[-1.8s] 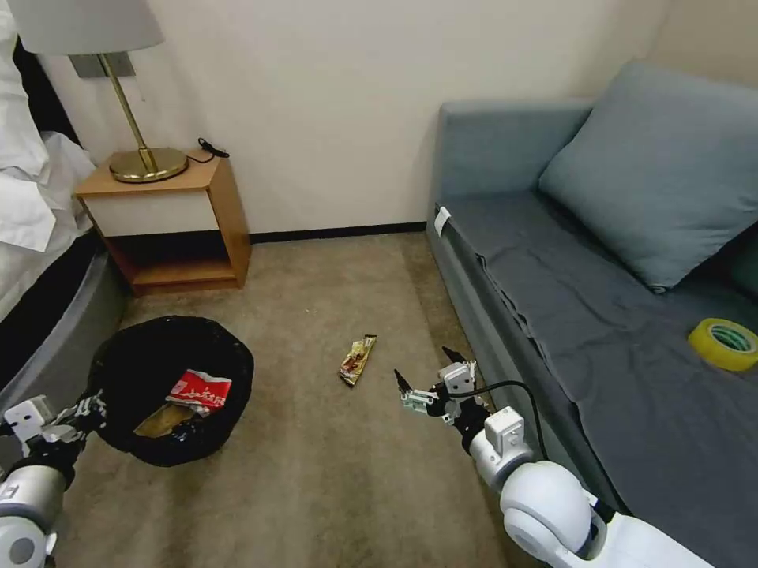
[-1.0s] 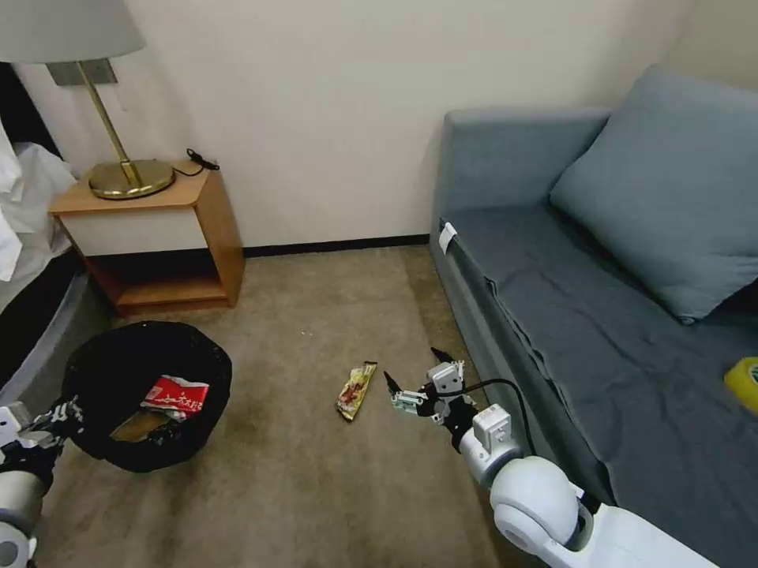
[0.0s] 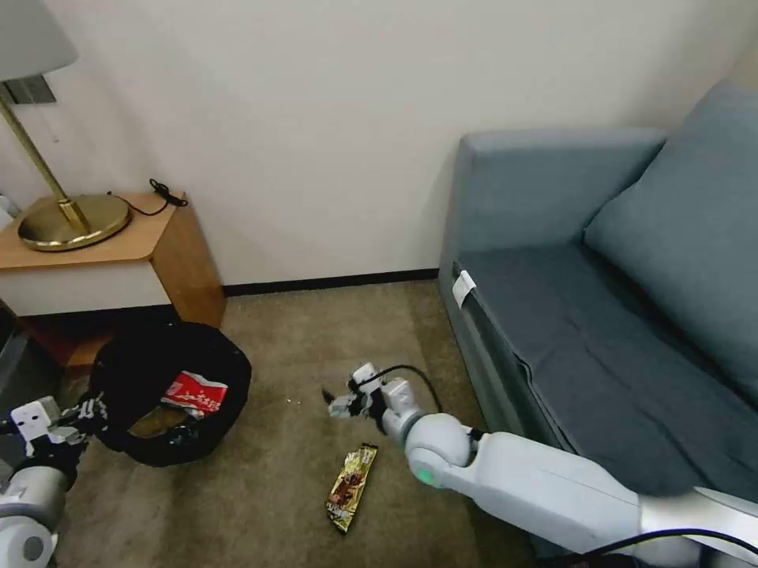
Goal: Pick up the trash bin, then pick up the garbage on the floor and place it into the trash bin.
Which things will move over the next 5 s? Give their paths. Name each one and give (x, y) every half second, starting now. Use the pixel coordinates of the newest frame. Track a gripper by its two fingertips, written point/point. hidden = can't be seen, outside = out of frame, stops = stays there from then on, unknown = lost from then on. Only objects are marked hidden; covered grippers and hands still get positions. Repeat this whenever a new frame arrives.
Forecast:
trash bin with black liner: (171, 394) (178, 395) (184, 396) (187, 399) (188, 403) stops
yellow snack wrapper: (351, 486) (349, 485) (350, 483) (351, 483) (351, 483) (350, 483) (348, 481) (343, 477) (337, 462) (330, 465) (330, 465)
robot's left gripper: (101, 388)/(104, 387) (111, 386)/(114, 385) (118, 386)/(121, 385) stops
robot's right gripper: (361, 368)/(323, 393) (361, 429)/(324, 451) (375, 435)/(340, 453) (386, 438)/(351, 452) (390, 442)/(356, 455) (389, 441)/(355, 453) (385, 440)/(354, 452) (379, 439)/(358, 447) (369, 442)/(363, 444) (367, 434)/(367, 434) (362, 410)/(360, 412)

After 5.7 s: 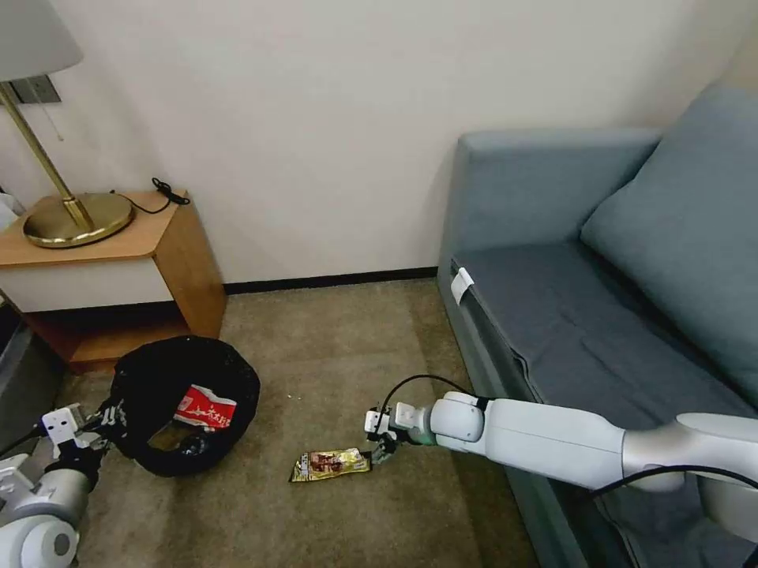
yellow snack wrapper: (330, 465) (330, 465) (330, 465) (330, 465) (330, 465) (330, 465) (329, 464) (328, 462) (327, 460) (328, 450) (328, 388)
robot's right gripper: (369, 414)/(363, 453) (368, 433)/(366, 480) (351, 440)/(350, 487) (348, 451)/(346, 498) (350, 444)/(347, 490) (354, 433)/(350, 476) (354, 435)/(352, 468) (356, 439)/(354, 464) (357, 446)/(356, 456) (360, 447)/(360, 447) (358, 393)/(358, 393)

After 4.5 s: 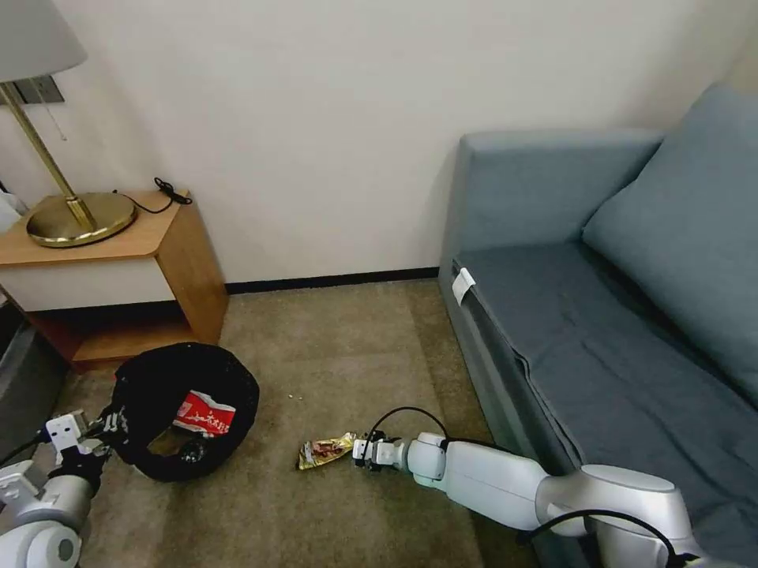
trash bin with black liner: (185, 412) (195, 411) (221, 403) (244, 395) (257, 388) (259, 387) (264, 388) (269, 406) (276, 418) stops
yellow snack wrapper: (328, 450) (328, 388) (301, 326) (259, 305) (220, 345) (230, 372) (247, 384) (253, 405) (261, 416) stops
robot's left gripper: (122, 402)/(125, 401) (134, 398)/(137, 397) (157, 394)/(160, 393) (188, 377)/(191, 376) (197, 374)/(199, 373) (198, 376)/(201, 375) (201, 378)/(203, 376) (210, 395)/(212, 393) (222, 409)/(224, 407) (221, 413)/(234, 403) (204, 399)/(240, 381)
robot's right gripper: (360, 447)/(360, 447) (358, 393)/(358, 393) (342, 307)/(342, 308) (294, 319)/(294, 319) (257, 361)/(257, 361) (269, 378)/(266, 387) (288, 326)/(271, 366) (334, 285)/(302, 331) (392, 283)/(352, 323) (444, 288)/(399, 323) (493, 311)/(442, 338)

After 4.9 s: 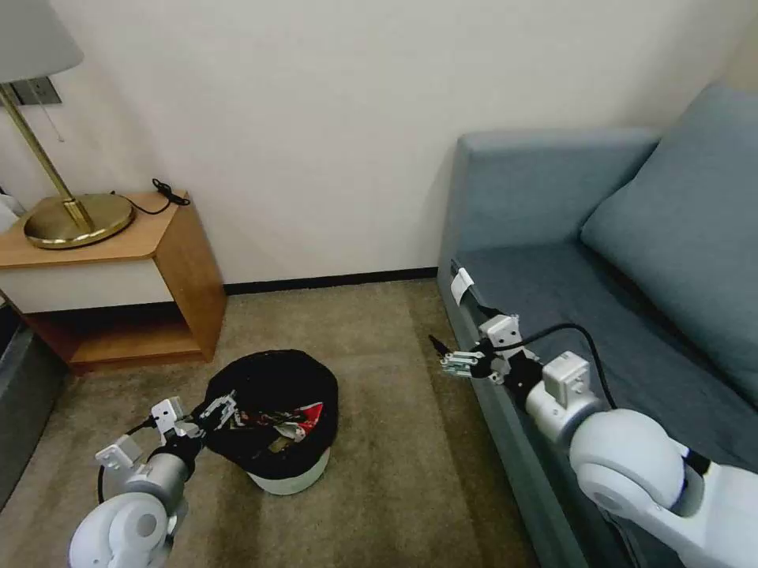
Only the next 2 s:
robot's left gripper: (208, 404)/(238, 386) (199, 380)/(245, 366) (213, 368)/(261, 352) (218, 364)/(267, 348) (221, 371)/(273, 356)
robot's right gripper: (484, 309)/(434, 338) (508, 322)/(453, 343) (507, 342)/(448, 350) (535, 358)/(474, 354) (562, 363)/(498, 350)

